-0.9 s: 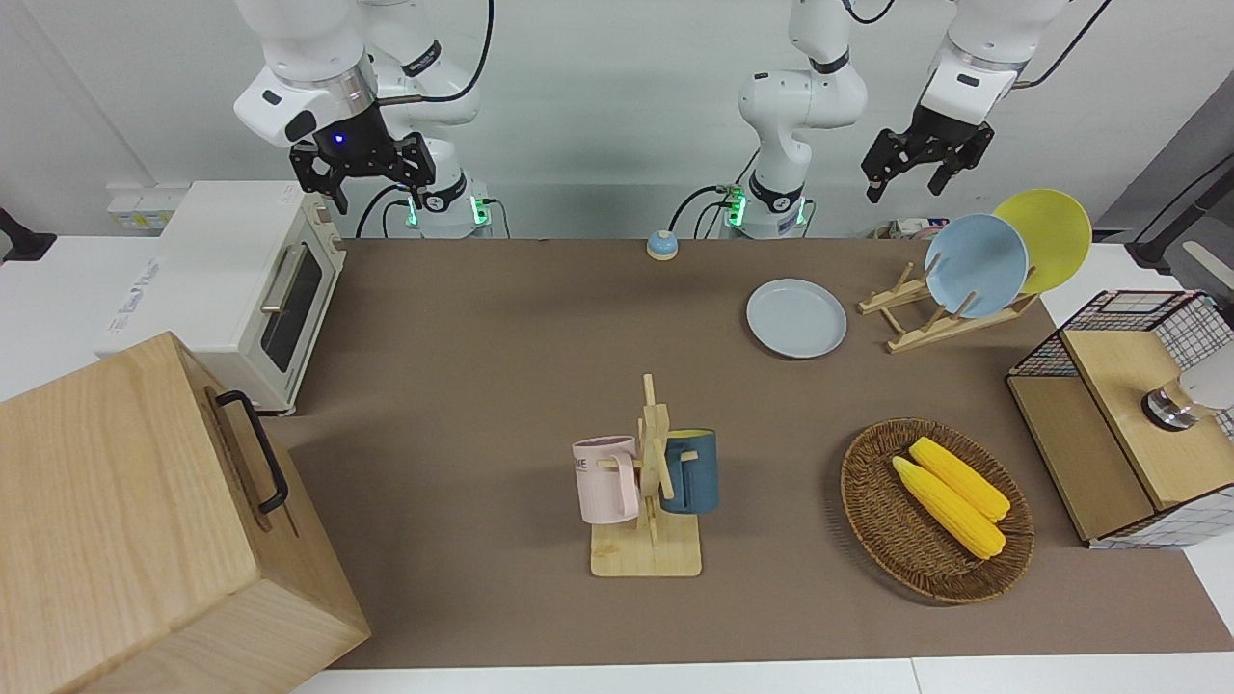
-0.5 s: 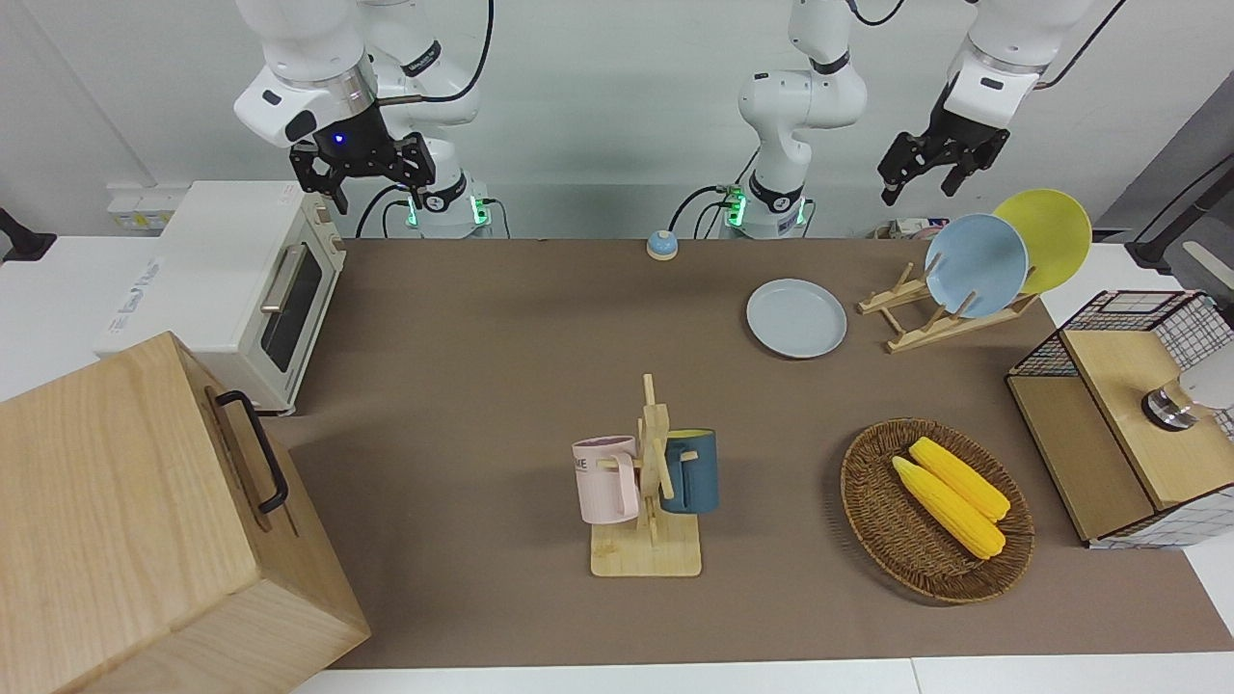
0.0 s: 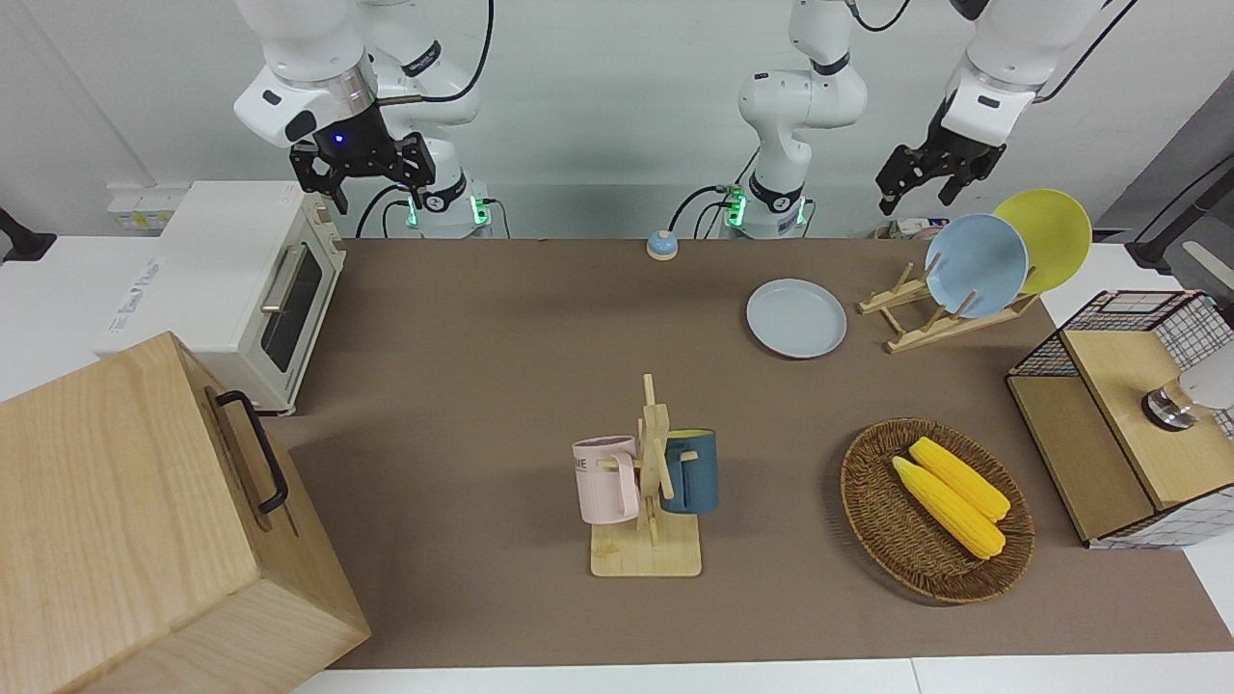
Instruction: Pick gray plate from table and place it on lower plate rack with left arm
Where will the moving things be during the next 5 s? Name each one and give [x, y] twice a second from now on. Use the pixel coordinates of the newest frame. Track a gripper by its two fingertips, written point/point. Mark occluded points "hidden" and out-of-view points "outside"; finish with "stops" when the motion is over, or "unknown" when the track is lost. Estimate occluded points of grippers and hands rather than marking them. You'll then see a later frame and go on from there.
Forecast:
gray plate: [796, 318] [796, 318] [796, 318] [795, 319] [793, 321] [791, 324] [806, 334] [814, 329] [860, 314] [915, 297] [943, 286]
right gripper: [885, 214]/[945, 204] [865, 266]/[921, 257] [843, 300]/[876, 293] [827, 314]/[832, 308] [825, 319]/[830, 314] [823, 324]/[827, 320] [845, 317]/[849, 313] [855, 310]/[859, 306] [898, 290]/[902, 286] [952, 267]/[955, 263] [973, 253]/[977, 249]

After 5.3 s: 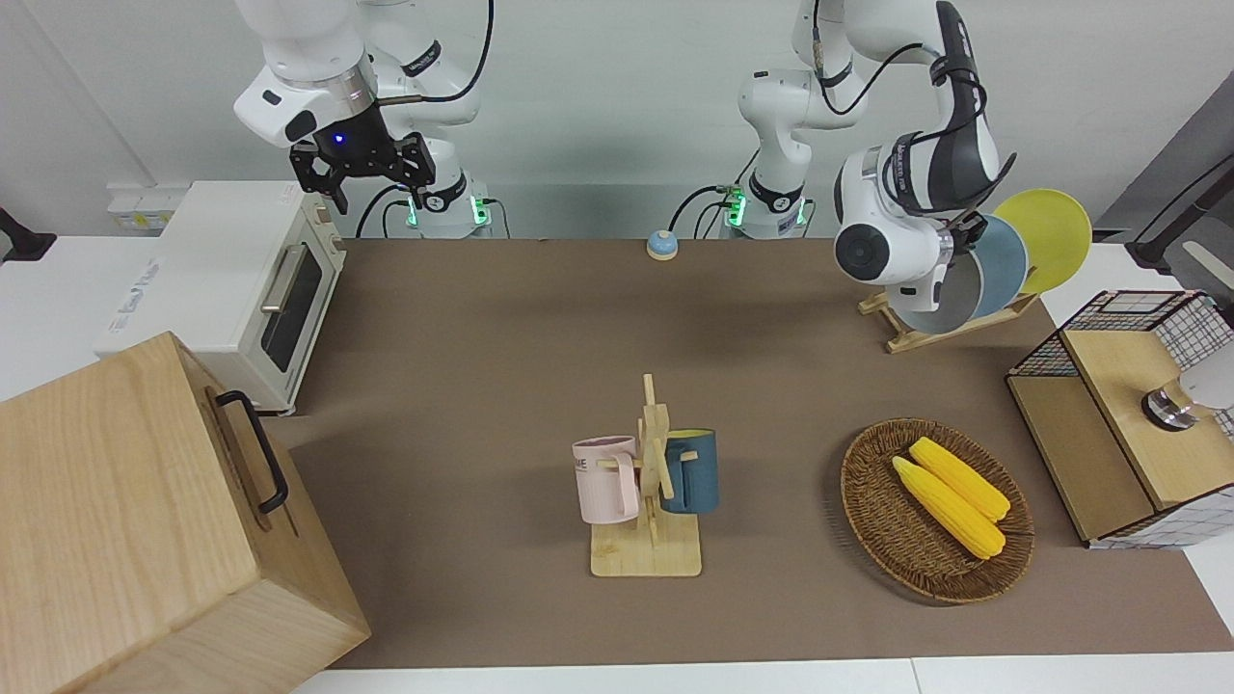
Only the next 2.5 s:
right gripper: [958, 253]/[964, 249] [932, 262]/[939, 258] [922, 258]/[937, 254] [870, 291]/[912, 275] [867, 274]/[908, 263] [870, 247]/[914, 237]

